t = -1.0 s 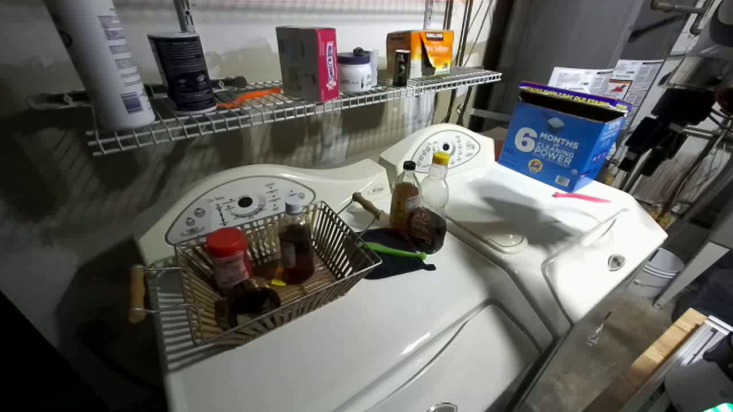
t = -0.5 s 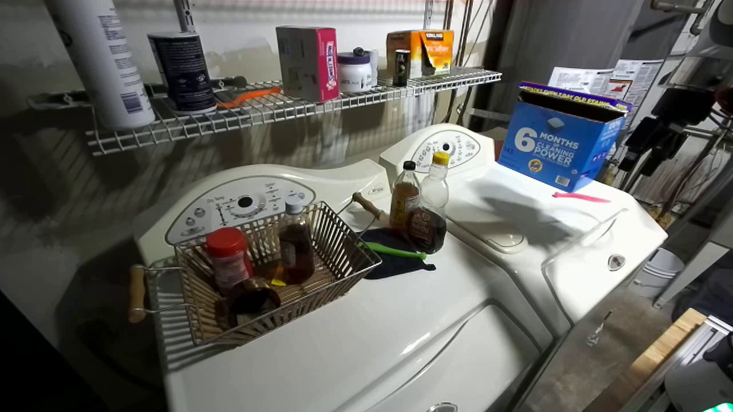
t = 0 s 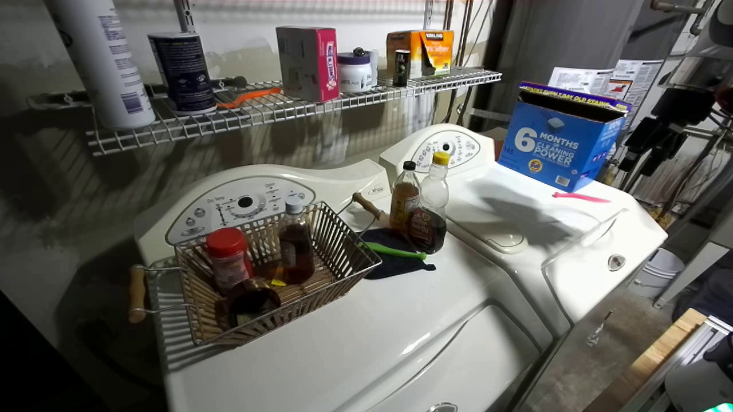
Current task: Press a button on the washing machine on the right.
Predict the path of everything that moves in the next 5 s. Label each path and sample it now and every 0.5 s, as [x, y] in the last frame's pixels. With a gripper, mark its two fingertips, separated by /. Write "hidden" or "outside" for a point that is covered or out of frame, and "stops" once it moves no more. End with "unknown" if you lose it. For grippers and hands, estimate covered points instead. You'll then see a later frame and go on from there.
gripper: [644, 174]/[624, 170] [604, 164]/[587, 166] [547, 158]/[531, 162] [513, 147]/[497, 152] [491, 147]/[484, 149] [476, 155]/[475, 155] [475, 154]/[475, 154] [474, 155]/[474, 155] [470, 154]/[470, 154] [464, 154]/[464, 154] [459, 156]/[459, 156]

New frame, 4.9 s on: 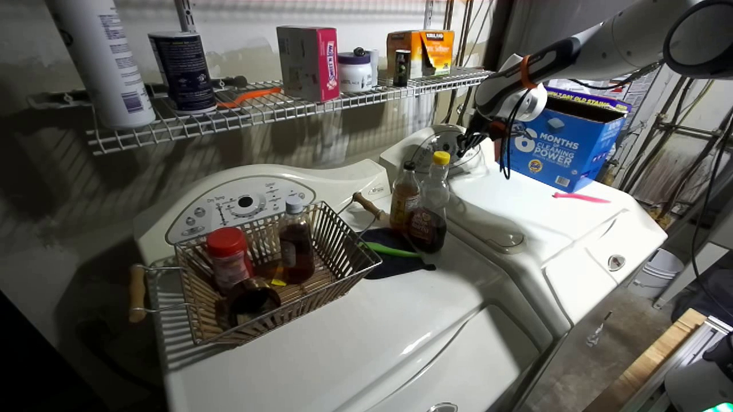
gripper: [460, 156]/[460, 156] [457, 156]/[457, 156] [456, 156]/[456, 156] [456, 156]/[456, 156] [457, 155]/[457, 155] [456, 155]/[456, 155] [456, 155]/[456, 155] [455, 156]/[455, 156] [456, 157]/[456, 157] [478, 157]/[469, 160] [520, 140]/[504, 145]

